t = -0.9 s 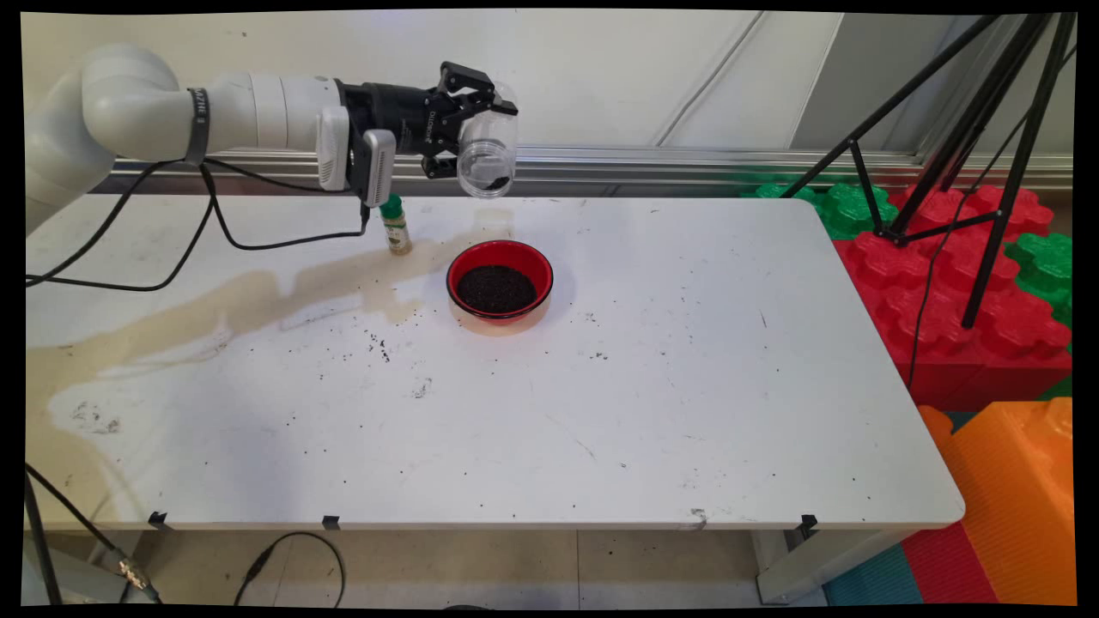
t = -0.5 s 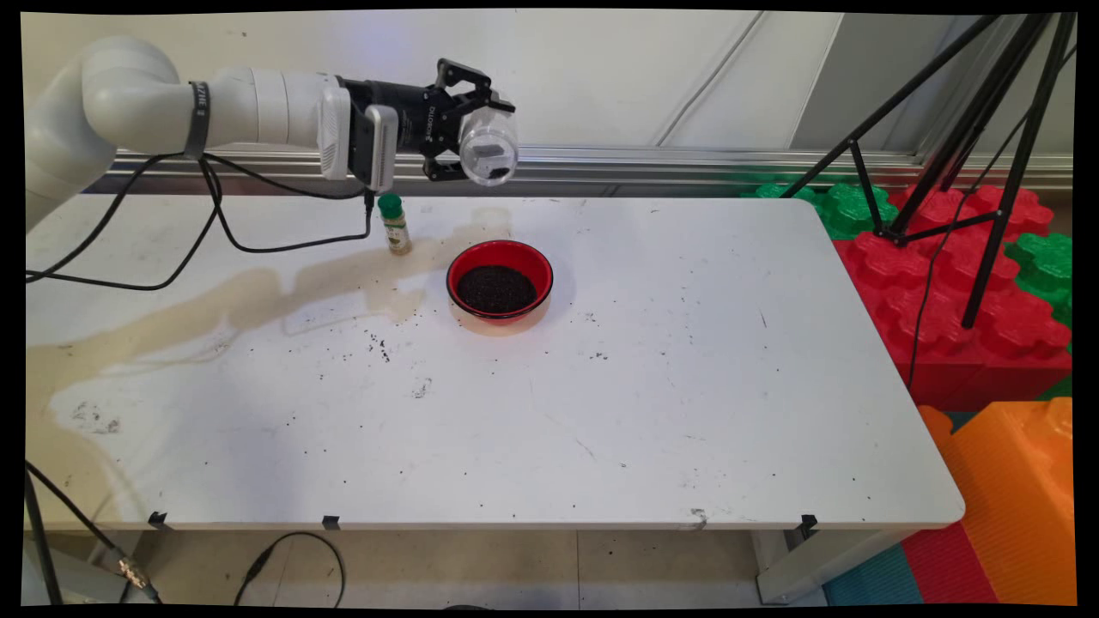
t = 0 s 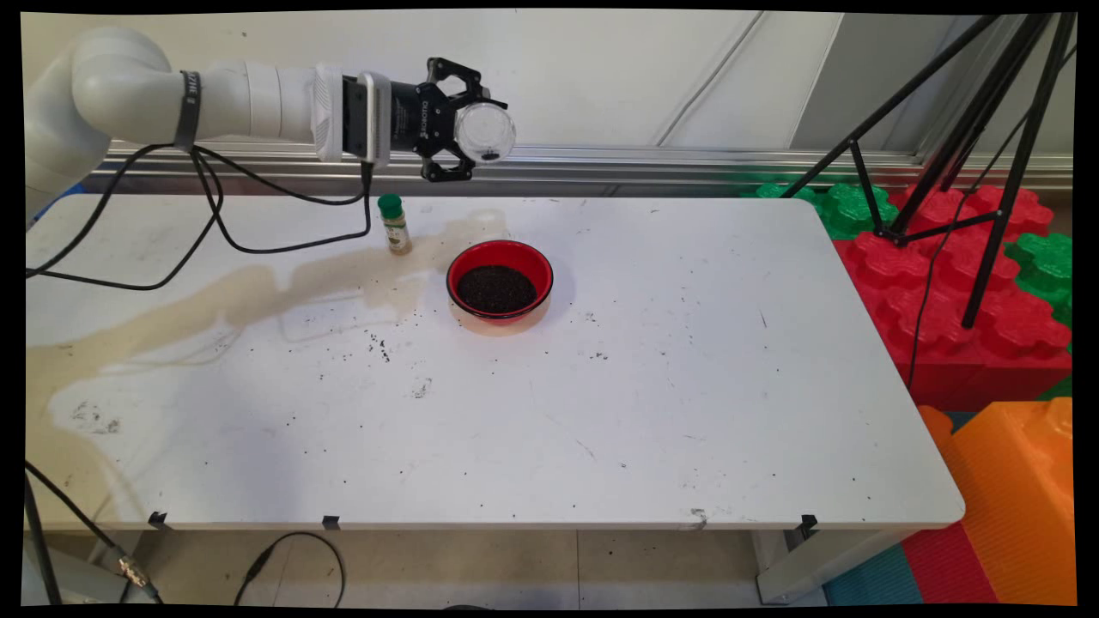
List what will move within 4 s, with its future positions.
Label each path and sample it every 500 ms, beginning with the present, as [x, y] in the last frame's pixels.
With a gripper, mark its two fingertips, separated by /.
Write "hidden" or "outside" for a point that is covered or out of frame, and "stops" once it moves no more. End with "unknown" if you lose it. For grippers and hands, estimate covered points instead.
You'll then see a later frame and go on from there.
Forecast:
clear plastic jar: [484, 130] [479, 119] [474, 117] [467, 124] [455, 145] [437, 191] [424, 248] [422, 303] [421, 336]
robot gripper: [500, 156]/[507, 106] [500, 151]/[498, 103] [497, 153]/[491, 108] [493, 165]/[485, 123] [484, 188]/[478, 150] [466, 236]/[463, 198] [450, 292]/[454, 254] [445, 342]/[448, 303] [441, 373]/[445, 333]

